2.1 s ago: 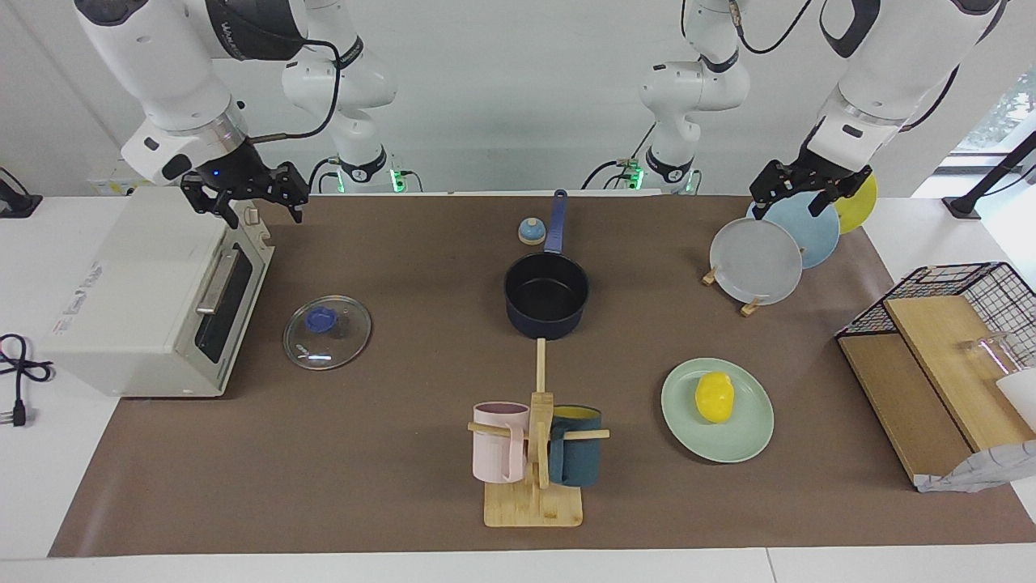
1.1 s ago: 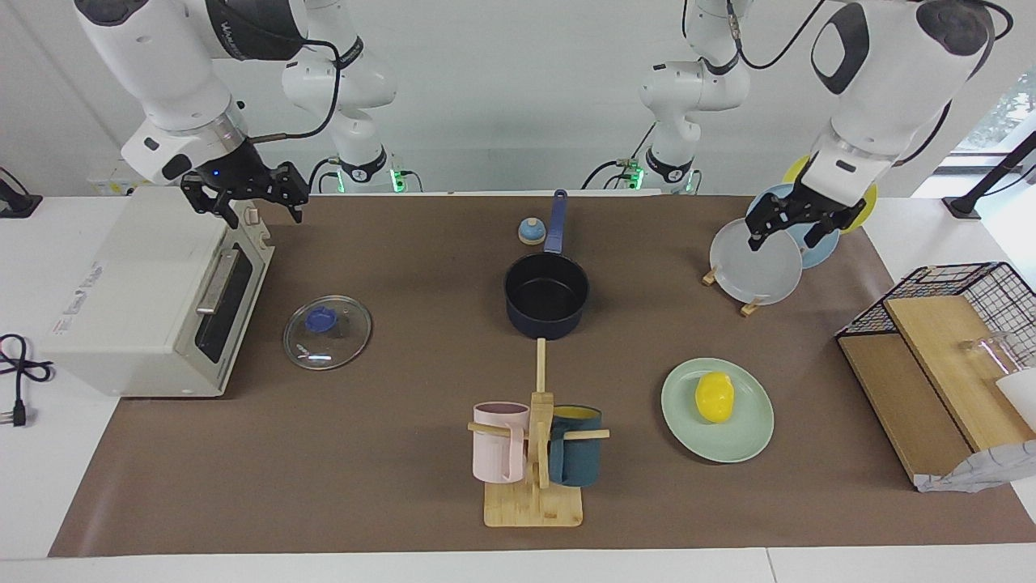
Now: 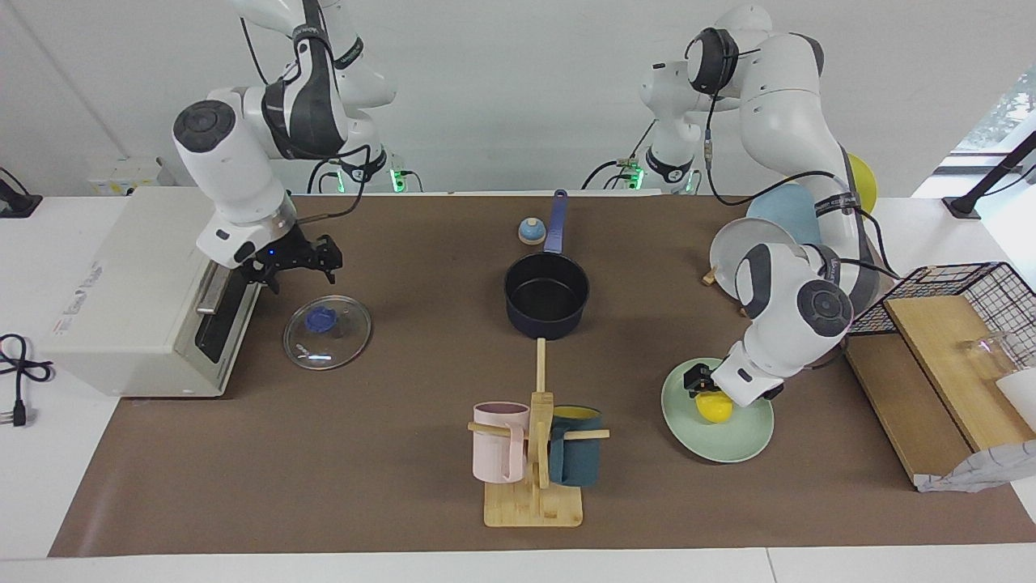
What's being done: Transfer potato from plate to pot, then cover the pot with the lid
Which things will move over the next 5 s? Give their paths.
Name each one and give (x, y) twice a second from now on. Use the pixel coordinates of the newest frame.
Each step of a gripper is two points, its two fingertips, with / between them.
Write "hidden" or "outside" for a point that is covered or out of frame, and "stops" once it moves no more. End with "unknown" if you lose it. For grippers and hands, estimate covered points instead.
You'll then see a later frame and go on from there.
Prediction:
yellow potato: (714, 398) (713, 398) (662, 341) (580, 282) (550, 287) (543, 295) stops
glass lid with blue knob: (327, 332) (327, 332) (327, 332) (327, 332) (327, 332) (329, 329) (323, 284) (327, 255) (408, 254) (521, 259) (544, 265)
robot's left gripper: (693, 397)/(739, 402) (698, 395)/(731, 399) (669, 320)/(703, 318) (553, 285)/(584, 282) (530, 289)/(559, 286) (524, 298)/(552, 295) (521, 296)/(550, 293) (551, 279)/(596, 274) (693, 236)/(743, 234) (749, 214)/(801, 214) (764, 197)/(818, 195)
robot's right gripper: (283, 300)/(333, 291) (298, 325)/(345, 315) (300, 331)/(346, 320) (301, 331)/(346, 321) (307, 331)/(338, 324) (311, 326)/(342, 318) (303, 278)/(339, 267) (317, 247)/(355, 235) (381, 245)/(418, 234) (508, 252)/(540, 244) (539, 263)/(569, 256)

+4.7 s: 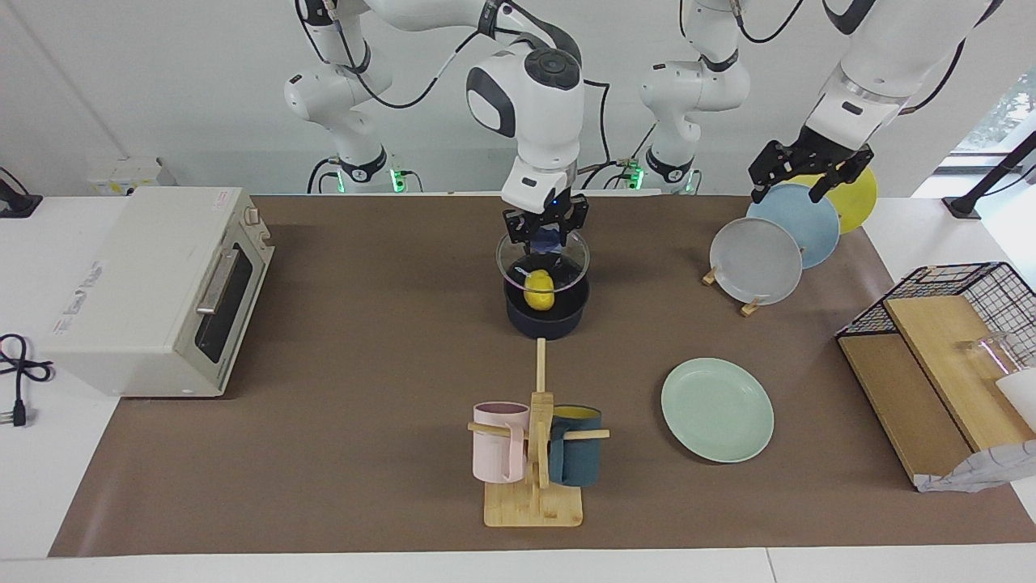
glass lid with blue knob: (542, 258) (546, 272) (548, 280) stops
robot's right gripper: (527, 253)/(559, 246) (537, 274)/(567, 267) (536, 279)/(566, 272) (533, 282)/(562, 275) (531, 282)/(561, 276) (528, 283)/(558, 277) (530, 284)/(560, 278) (530, 281)/(560, 275) (531, 281)/(561, 274) (519, 283)/(562, 274) (488, 271)/(539, 265)

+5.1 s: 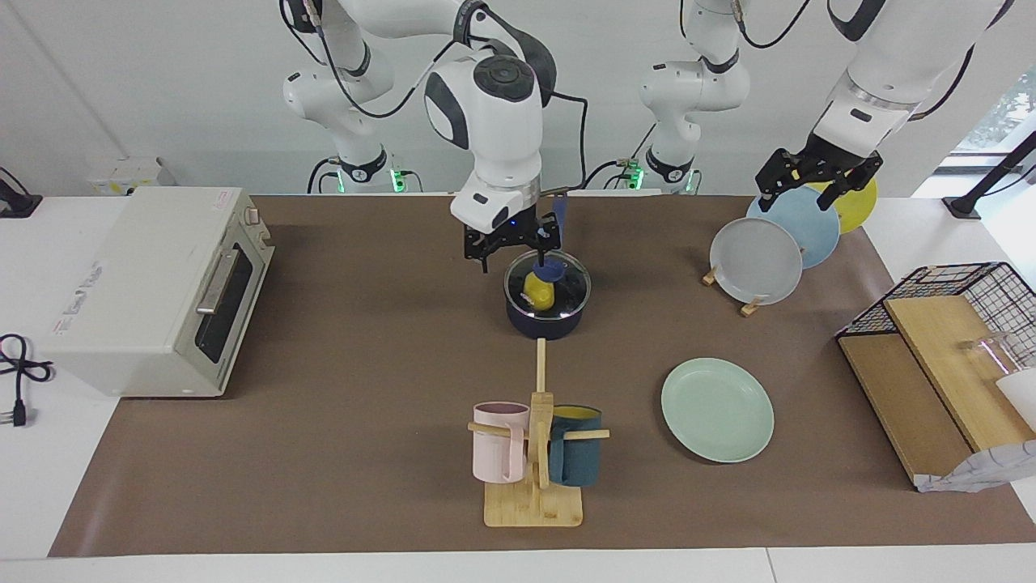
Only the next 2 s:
robot's right gripper: (478, 267)/(530, 263) (344, 238)/(403, 238) (262, 206)/(324, 207) (249, 205)/(310, 207) (234, 210)/(295, 213)

